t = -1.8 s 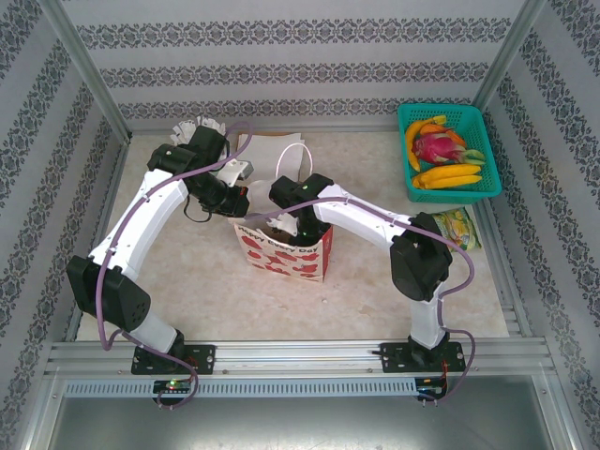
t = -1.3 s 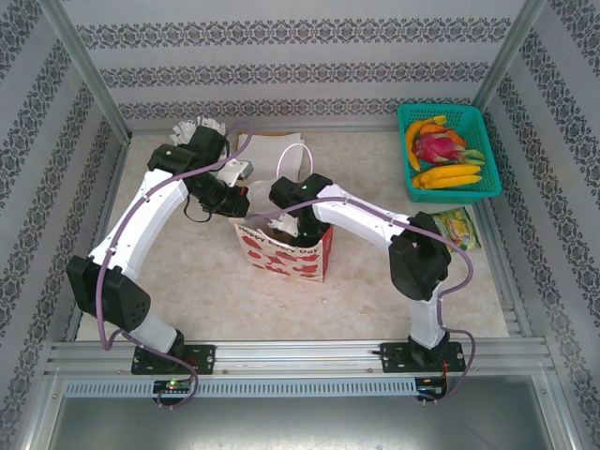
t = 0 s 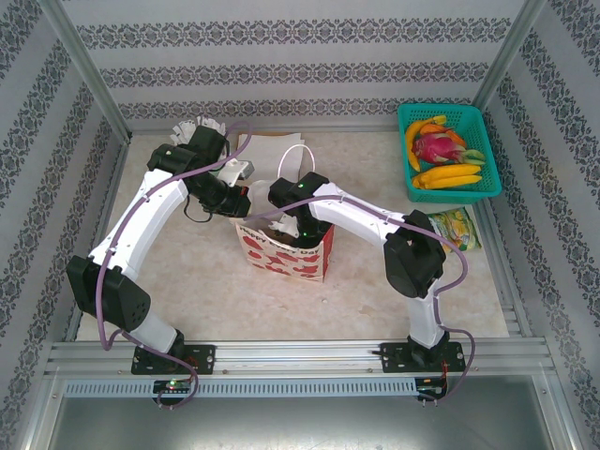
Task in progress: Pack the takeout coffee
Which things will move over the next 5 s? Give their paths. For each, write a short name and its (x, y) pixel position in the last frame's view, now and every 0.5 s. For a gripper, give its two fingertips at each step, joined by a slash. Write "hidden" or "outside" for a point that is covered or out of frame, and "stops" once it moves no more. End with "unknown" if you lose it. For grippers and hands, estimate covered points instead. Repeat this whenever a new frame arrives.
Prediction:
robot's right gripper: (310, 265)/(322, 242) (309, 264)/(322, 241) (308, 264)/(321, 241) (307, 264)/(321, 240) (306, 264)/(320, 239) (305, 265)/(320, 238) (294, 257)/(309, 228) (296, 255)/(312, 225) (293, 242)/(310, 210) (307, 216)/(336, 187) (354, 203)/(389, 208)

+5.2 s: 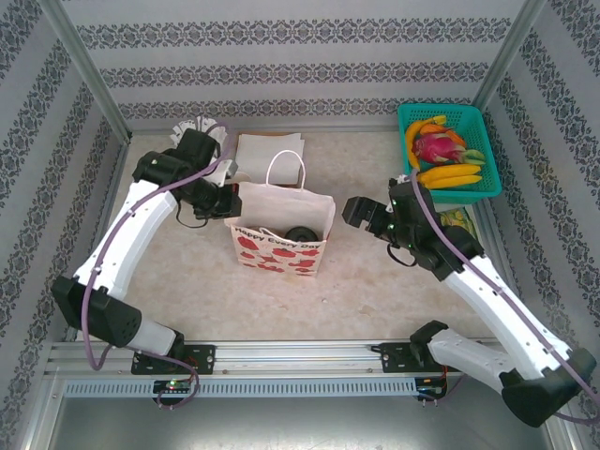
white wrapped straw: hidden hidden hidden (192, 157) (192, 157) (192, 157) (192, 157) (184, 160) (174, 164) (163, 167) (197, 177)
robot's left gripper: (239, 214)/(240, 214) (217, 223)/(218, 223) (243, 228)/(246, 228) (185, 186)/(213, 175) (156, 174)/(177, 155) (166, 167)/(174, 157) (170, 159)/(177, 151) (177, 153)/(178, 152) (163, 147)/(163, 147) (144, 147)/(145, 146) (164, 161)/(164, 161)
robot's right gripper: (349, 208)/(380, 221) (330, 190)/(357, 203) (329, 178)/(355, 189) (342, 171)/(369, 180) (350, 163)/(379, 174) (353, 164)/(382, 175) (353, 164)/(383, 176) (354, 164)/(384, 176) (356, 164)/(387, 175) (358, 161)/(390, 170) (353, 164)/(385, 172)

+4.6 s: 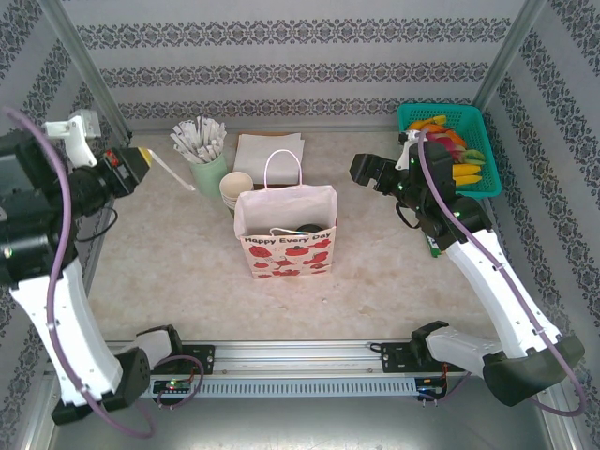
red-printed paper bag: (286, 230) (286, 230) (286, 230) (286, 230) (286, 230) (286, 230) (285, 230) (276, 230) (252, 227) (241, 226) (248, 224)
coffee cup with black lid: (308, 242) (308, 242) (308, 242) (308, 242) (308, 242) (308, 242) (307, 242) (298, 241) (271, 239) (263, 238) (271, 236)
white wrapped straw: (171, 169) (203, 179) (202, 191) (208, 186) (237, 207) (292, 228) (297, 227) (287, 226) (261, 221) (253, 222) (262, 219)
robot's left gripper: (148, 154)/(148, 154) (165, 161)/(166, 161) (176, 170)/(176, 169) (183, 165)/(183, 165) (223, 185)/(223, 185) (275, 210)/(295, 219) (205, 211)/(240, 214) (242, 215)/(245, 214) (205, 216)/(206, 215) (195, 214)/(200, 213) (196, 206)/(213, 200)
robot's right gripper: (358, 161)/(390, 170) (351, 165)/(384, 172) (346, 166)/(379, 172) (343, 168)/(376, 174) (341, 172)/(374, 176) (339, 176)/(373, 179) (315, 203)/(345, 202) (298, 210)/(325, 207) (324, 168)/(353, 174) (305, 157)/(328, 161) (289, 159)/(308, 163)

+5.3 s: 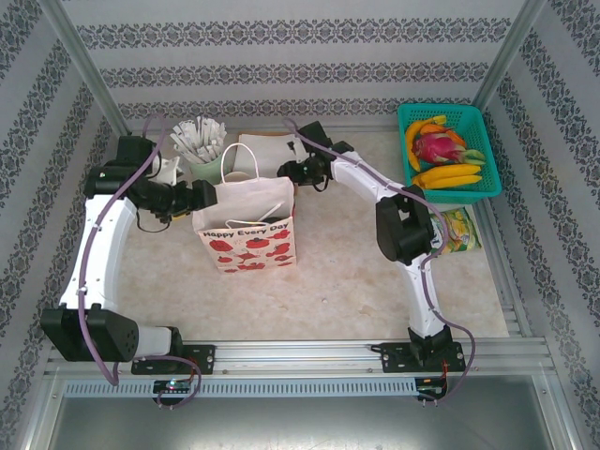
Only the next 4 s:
white paper napkin: (268, 159) (268, 159) (268, 159) (268, 159) (270, 159) (275, 152) (282, 143) (280, 131) (289, 116)
white paper napkin: (270, 161) (270, 161) (270, 161) (270, 161) (271, 161) (278, 160) (287, 158) stops
robot's left gripper: (190, 211)/(216, 202) (182, 211)/(212, 203) (179, 210)/(210, 202) (182, 211)/(212, 202) (183, 211)/(213, 202) (183, 209)/(213, 200) (183, 199)/(213, 195) (186, 192)/(215, 191) (177, 189)/(208, 189)
robot's right gripper: (284, 180)/(299, 179) (288, 189)/(298, 178) (279, 193)/(285, 181) (282, 189)/(282, 187) (281, 188)/(282, 187) (287, 164)/(287, 164) (303, 124)/(303, 124) (299, 117)/(300, 116) (293, 98)/(294, 98)

